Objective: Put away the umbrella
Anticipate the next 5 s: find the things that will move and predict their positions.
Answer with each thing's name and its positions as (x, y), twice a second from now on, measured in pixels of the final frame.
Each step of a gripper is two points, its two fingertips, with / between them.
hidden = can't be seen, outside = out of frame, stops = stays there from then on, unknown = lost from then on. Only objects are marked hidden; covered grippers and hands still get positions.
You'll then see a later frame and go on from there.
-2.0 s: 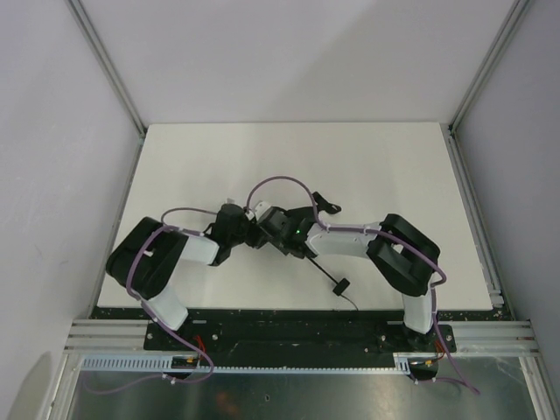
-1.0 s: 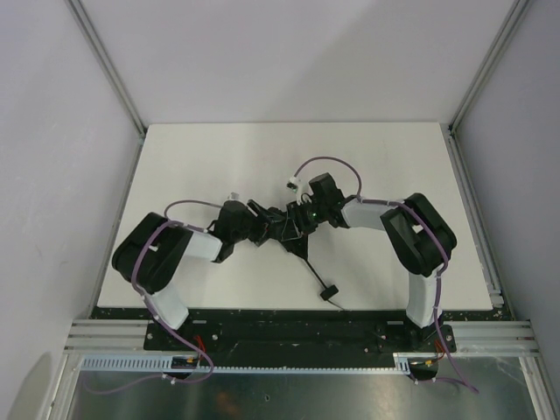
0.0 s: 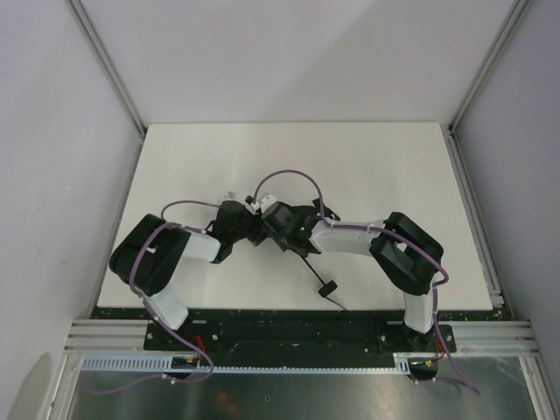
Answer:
robot's left gripper: (272, 231)/(282, 215) (277, 234)/(288, 217) (282, 234)/(291, 220) (286, 235)/(290, 228) (286, 237)/(291, 229) (284, 239)/(289, 230) (279, 239)/(287, 225) (278, 239)/(289, 219) (284, 237)/(291, 225) (284, 236)/(290, 228) (283, 237)/(288, 229)
robot's right gripper: (283, 240)/(289, 235) (282, 238)/(288, 235) (281, 241)/(286, 238) (281, 246)/(286, 244) (275, 256)/(294, 242) (285, 249)/(295, 238) (286, 244)/(292, 238) (286, 245)/(293, 240) (286, 248)/(291, 244) (280, 252)/(294, 244) (281, 248)/(295, 234)

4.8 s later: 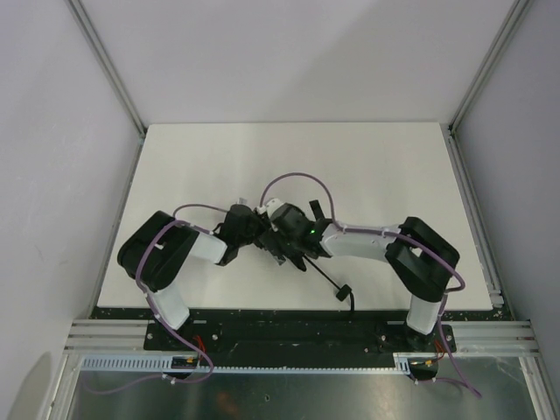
robot's right gripper: (276, 254)/(295, 236) (282, 242)/(289, 236) (283, 245)/(290, 239) (284, 248)/(290, 244) (284, 249)/(291, 245) (278, 253)/(299, 236) (286, 243)/(291, 240) (284, 244)/(290, 239) (282, 247)/(288, 244) (281, 249)/(288, 247) (271, 256)/(293, 240)

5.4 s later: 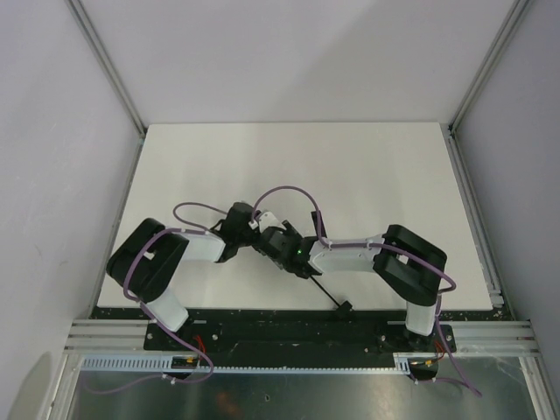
robot's right gripper: (282, 252)/(295, 241) (285, 247)/(291, 242) (282, 248)/(289, 244) (278, 254)/(290, 247) (274, 258)/(293, 242) (281, 250)/(289, 243) (283, 247)/(292, 240) (279, 250)/(288, 246) (279, 255)/(293, 246) (274, 256)/(289, 242) (276, 250)/(284, 244)

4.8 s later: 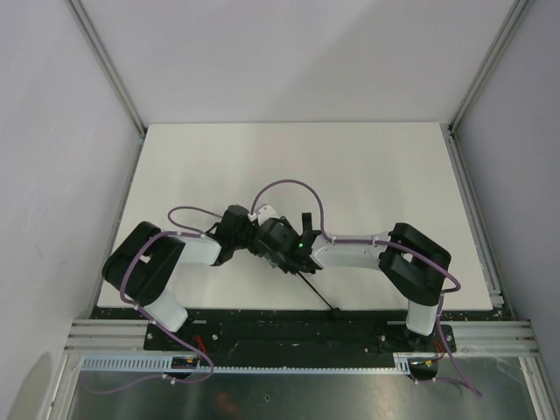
black folding umbrella: (295, 258) (296, 258) (297, 258) (297, 259) (296, 259) (296, 256) (297, 254) (297, 256) (295, 260) (293, 259) (287, 236)
robot's left gripper: (280, 245)/(284, 238) (279, 245)/(285, 237) (281, 243)/(288, 233) (282, 245)/(288, 237) (281, 246)/(286, 239) (278, 247)/(286, 236) (278, 248)/(290, 232) (286, 243)/(292, 235) (281, 250)/(287, 241) (281, 246)/(286, 237) (280, 214)/(283, 205)
robot's right gripper: (273, 253)/(287, 241) (277, 249)/(283, 244) (278, 246)/(285, 243) (276, 250)/(291, 242) (278, 264)/(295, 247) (284, 255)/(290, 249) (279, 251)/(286, 244) (281, 253)/(288, 248) (277, 254)/(295, 238) (277, 237)/(298, 227) (328, 193)/(348, 199)

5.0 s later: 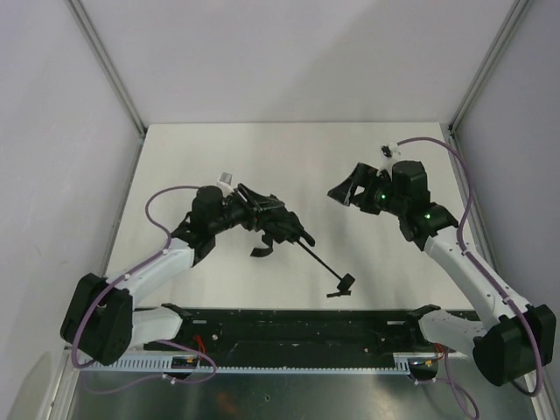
black folding umbrella: (287, 234) (288, 211) (287, 200) (286, 199) (286, 199) (286, 201) (286, 209) (284, 215) (276, 207) (328, 168) (313, 244)
robot's left gripper: (280, 212)/(283, 203) (278, 186)/(279, 177) (279, 172)/(279, 163) (278, 170)/(278, 162) (278, 170)/(278, 163) (278, 173)/(278, 165) (281, 178)/(281, 170) (276, 205)/(279, 197) (263, 190)/(267, 185) (331, 141)/(334, 135) (311, 222)/(315, 217)
robot's right gripper: (329, 194)/(348, 200) (302, 224)/(314, 238) (287, 230)/(300, 231) (275, 229)/(283, 244) (272, 236)/(272, 261) (274, 224)/(269, 246) (269, 221)/(263, 242) (311, 204)/(324, 214) (313, 193)/(332, 191) (362, 181)/(384, 188) (312, 219)/(335, 213)

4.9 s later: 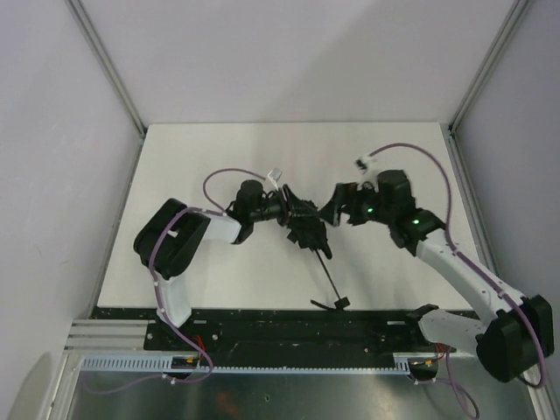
black folding umbrella: (315, 241) (297, 265) (293, 276) (293, 278) (292, 273) (290, 267) (288, 261) (289, 255) (289, 245) (282, 204) (277, 178)
robot's left gripper: (313, 217)/(317, 212) (294, 241)/(299, 236) (284, 253)/(288, 247) (283, 252)/(287, 245) (281, 250)/(284, 243) (275, 247)/(284, 235) (276, 246)/(288, 232) (280, 238)/(289, 226) (284, 220)/(289, 213) (275, 166)/(277, 162) (267, 136)/(264, 135)
robot's right gripper: (319, 213)/(342, 209) (287, 247)/(310, 231) (273, 267)/(289, 249) (270, 277)/(287, 254) (280, 261)/(284, 255) (276, 258)/(281, 251) (271, 259)/(277, 253) (266, 251)/(272, 248) (271, 240)/(281, 235) (328, 189)/(344, 197) (292, 203)/(303, 220)

